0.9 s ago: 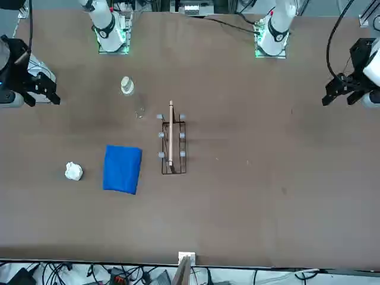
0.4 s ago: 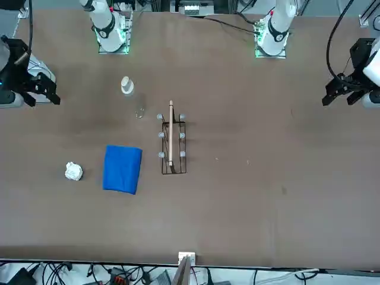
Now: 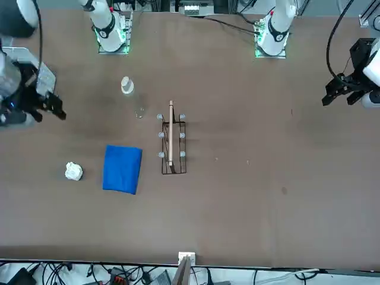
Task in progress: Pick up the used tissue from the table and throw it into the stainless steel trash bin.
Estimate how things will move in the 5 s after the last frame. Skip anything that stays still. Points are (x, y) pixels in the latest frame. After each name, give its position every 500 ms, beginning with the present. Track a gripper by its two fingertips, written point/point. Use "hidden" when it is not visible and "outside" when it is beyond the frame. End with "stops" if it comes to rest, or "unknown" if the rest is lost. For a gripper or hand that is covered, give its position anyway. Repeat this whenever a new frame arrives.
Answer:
crumpled white tissue: (74, 172) (74, 172) (74, 172) (74, 172) (74, 172) hidden hidden hidden hidden hidden (22, 73)
left gripper: (64, 119)/(40, 121) (69, 152)/(47, 157) (71, 160)/(59, 172) (74, 161)/(67, 176) (76, 163)/(72, 177) (77, 166)/(73, 177) (66, 159)/(62, 170) (51, 150)/(46, 161) (41, 120)/(35, 131) (31, 91)/(24, 100) (25, 70)/(17, 79)

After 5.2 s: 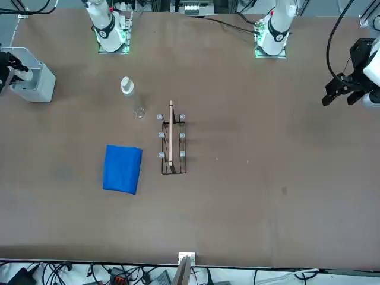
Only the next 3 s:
left gripper: (27, 70)/(21, 80) (19, 69)/(9, 86) (6, 63)/(5, 87) (24, 111)/(2, 128) (37, 105)/(13, 115) (49, 99)/(24, 102) (55, 96)/(30, 96)

